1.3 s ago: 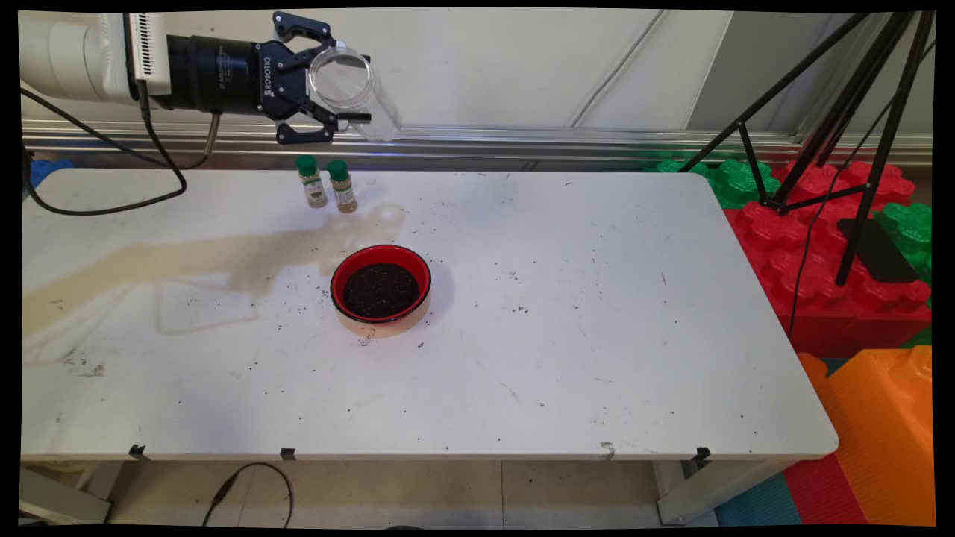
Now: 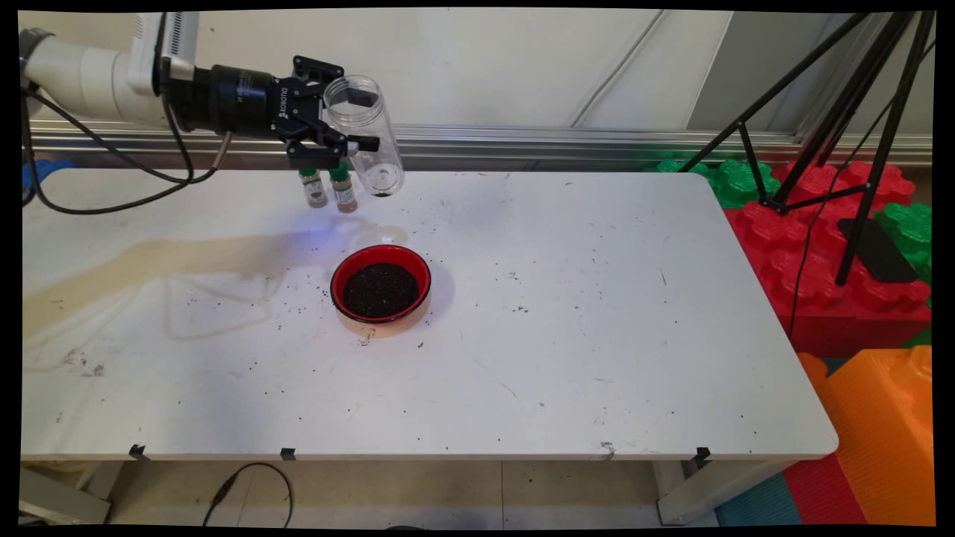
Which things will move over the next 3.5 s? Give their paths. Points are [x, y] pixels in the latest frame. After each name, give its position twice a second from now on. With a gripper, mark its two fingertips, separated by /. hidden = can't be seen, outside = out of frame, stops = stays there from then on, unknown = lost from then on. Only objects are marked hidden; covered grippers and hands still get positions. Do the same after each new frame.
clear plastic jar: [366, 136] [371, 138] [377, 141] [382, 144] [387, 152] [389, 158] [388, 162] [387, 166]
robot gripper: [378, 145]/[375, 98] [385, 142]/[380, 101] [392, 140]/[386, 103] [399, 138]/[390, 105] [403, 144]/[391, 114] [406, 150]/[391, 122] [405, 155]/[388, 127] [404, 160]/[386, 132]

